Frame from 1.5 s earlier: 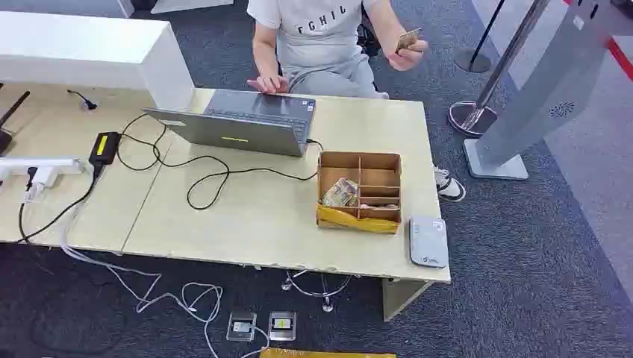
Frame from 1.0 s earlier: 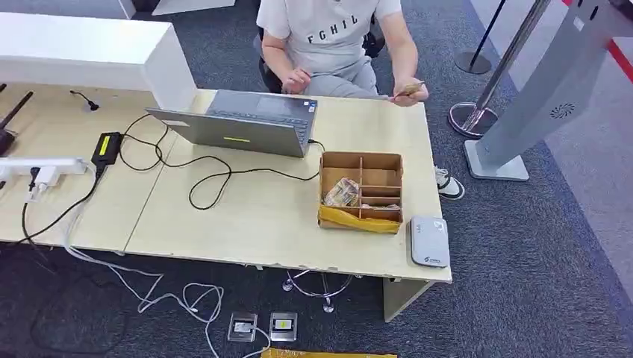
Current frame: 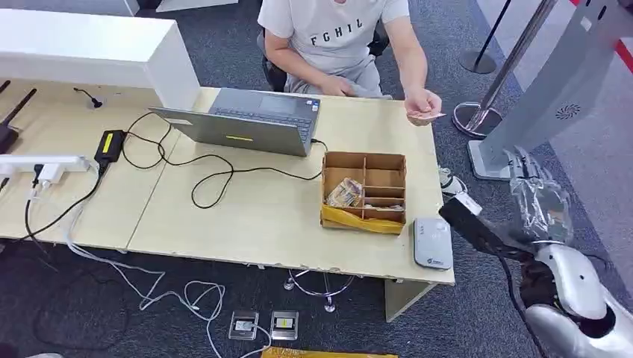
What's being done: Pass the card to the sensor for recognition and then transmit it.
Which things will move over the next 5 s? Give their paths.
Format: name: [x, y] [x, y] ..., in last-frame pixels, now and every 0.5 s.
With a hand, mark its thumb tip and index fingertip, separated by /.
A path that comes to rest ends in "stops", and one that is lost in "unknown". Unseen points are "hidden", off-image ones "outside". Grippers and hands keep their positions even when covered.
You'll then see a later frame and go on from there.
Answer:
tan printed card: [426, 116] [434, 139] [442, 162] [450, 185] hidden hidden hidden hidden hidden [452, 196] [450, 198]
human hand on the right: [425, 109]/[415, 116] [434, 131]/[426, 140] [442, 154]/[436, 165] [450, 176]/[446, 190] [394, 133]/[391, 141] [389, 136]/[389, 144] [389, 135]/[388, 143] [392, 137]/[393, 146] [407, 148]/[417, 160] [421, 160]/[441, 174] [427, 190]/[444, 191]
robot hand: [497, 220]/[507, 151] [480, 214]/[491, 157] [462, 208]/[474, 163] [444, 203]/[458, 169] [435, 223]/[452, 190] [423, 232]/[433, 220] [429, 231]/[438, 218] [439, 220]/[450, 208] [441, 209]/[453, 194] [443, 198]/[455, 181] [445, 202]/[459, 184]

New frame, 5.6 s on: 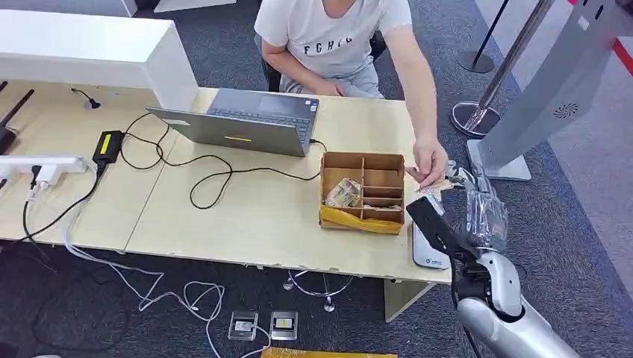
tan printed card: [438, 186] [398, 149] [377, 132] [370, 127] [362, 123] stops
human hand on the right: [422, 185]/[437, 182] [393, 143]/[402, 145] [378, 125]/[383, 130] [372, 123]/[375, 129] [365, 120]/[367, 129] stops
robot hand: [445, 212]/[458, 171] [422, 223]/[441, 174] [403, 228]/[423, 176] [385, 230]/[405, 178] [367, 231]/[386, 181] [361, 231]/[379, 181] [374, 217]/[379, 202] [377, 222]/[383, 205] [375, 226]/[386, 195] [374, 231]/[389, 185] [371, 234]/[386, 184]

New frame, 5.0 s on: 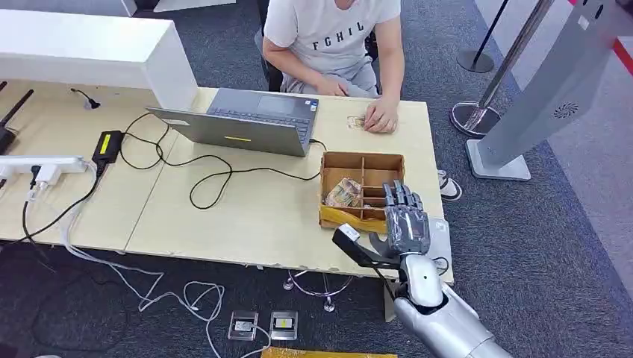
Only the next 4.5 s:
tan printed card: [381, 207] [379, 209] [379, 211] [380, 210] [378, 188] [387, 181] [396, 171] [387, 149] [379, 127] [372, 110]
human hand on the right: [364, 121]/[366, 129] [365, 121]/[367, 129] [364, 121]/[366, 129] [364, 121]/[367, 129] [364, 121]/[366, 129] [367, 119]/[369, 127] [379, 113]/[382, 121] [377, 110]/[380, 117] [375, 106]/[378, 114] [373, 104]/[377, 111]
robot hand: [371, 234]/[386, 184] [381, 218]/[386, 201] [384, 218]/[389, 202] [383, 211]/[389, 197] [381, 188]/[387, 173] [390, 182]/[396, 167] [400, 176]/[407, 159] [400, 178]/[410, 147] [399, 180]/[412, 136] [399, 181]/[414, 127]

